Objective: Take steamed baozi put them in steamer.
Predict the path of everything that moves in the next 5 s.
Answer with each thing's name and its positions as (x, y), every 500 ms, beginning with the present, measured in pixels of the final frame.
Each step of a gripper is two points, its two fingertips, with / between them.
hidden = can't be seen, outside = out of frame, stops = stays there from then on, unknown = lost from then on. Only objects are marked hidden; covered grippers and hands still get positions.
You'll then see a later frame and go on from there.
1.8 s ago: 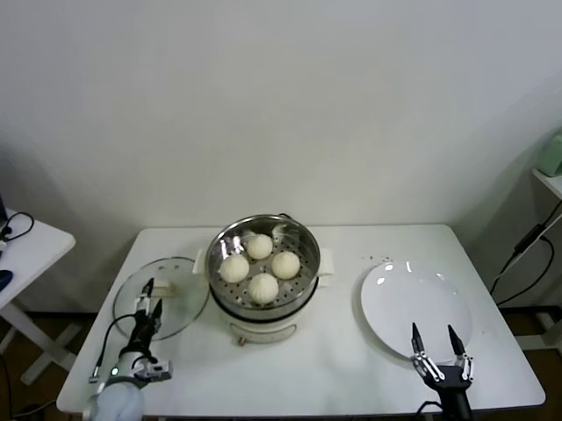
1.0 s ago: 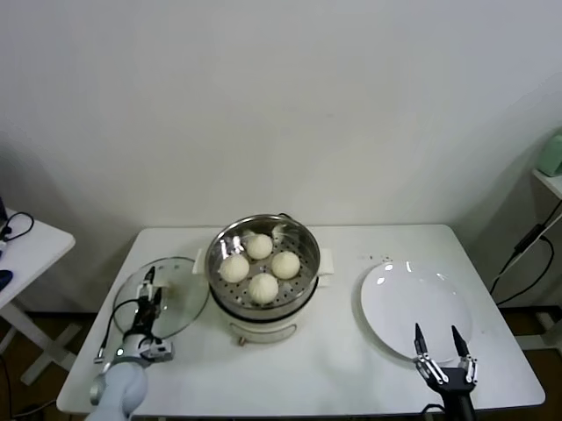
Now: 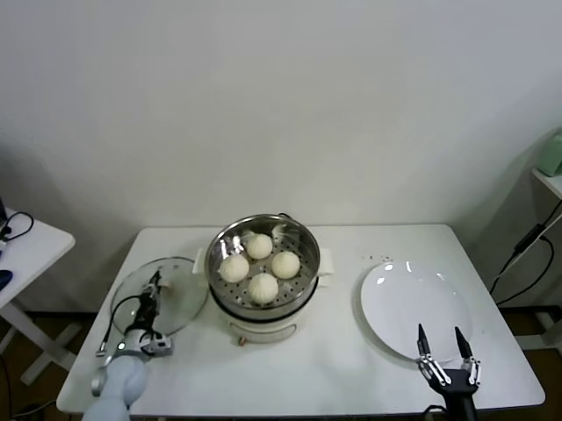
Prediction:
glass lid with white handle: (159, 297) (150, 294) (140, 282) (130, 264) (144, 251) (179, 244) (214, 245) (243, 248) (267, 252) (265, 256) (263, 260)
robot's left gripper: (154, 275)/(156, 282) (147, 276)/(147, 277) (128, 266)/(129, 268) (118, 243)/(120, 245) (128, 226)/(130, 228) (167, 218)/(168, 220) (207, 218)/(208, 220) (242, 222)/(243, 224) (259, 224)/(260, 226) (260, 229)/(261, 231) (260, 232)/(260, 234)
robot's right gripper: (461, 333)/(424, 329) (461, 333)/(424, 329) (458, 339)/(420, 335) (456, 342)/(418, 338) (454, 342)/(416, 339) (453, 342)/(415, 340) (453, 344)/(415, 342) (454, 345)/(416, 342) (455, 343)/(417, 341) stops

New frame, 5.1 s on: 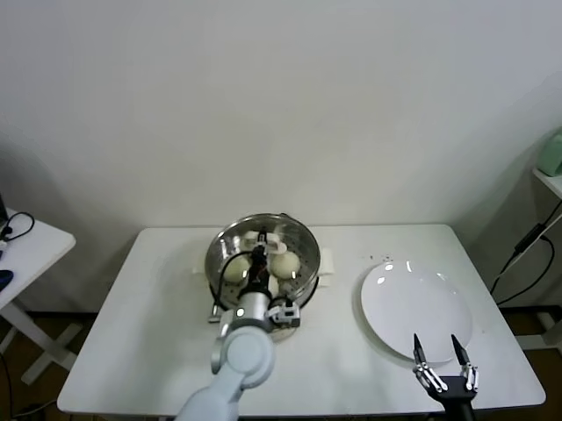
robot's left gripper: (260, 232)/(260, 235) (260, 234)/(260, 236) (260, 233)/(260, 235) (259, 233)/(260, 236) (255, 228)/(257, 243) (252, 231)/(254, 246) (246, 236)/(249, 252) (223, 238)/(232, 256) (175, 239)/(206, 259) (136, 273)/(175, 280) (121, 300)/(159, 299)
robot's right gripper: (457, 341)/(418, 339) (457, 340)/(419, 338) (457, 340)/(418, 338) (457, 339)/(419, 337) (457, 339)/(418, 337) (456, 341)/(417, 339) (454, 341)/(416, 340) (452, 341)/(414, 340) (450, 344)/(412, 342) (448, 345)/(410, 344) (445, 348)/(408, 347)

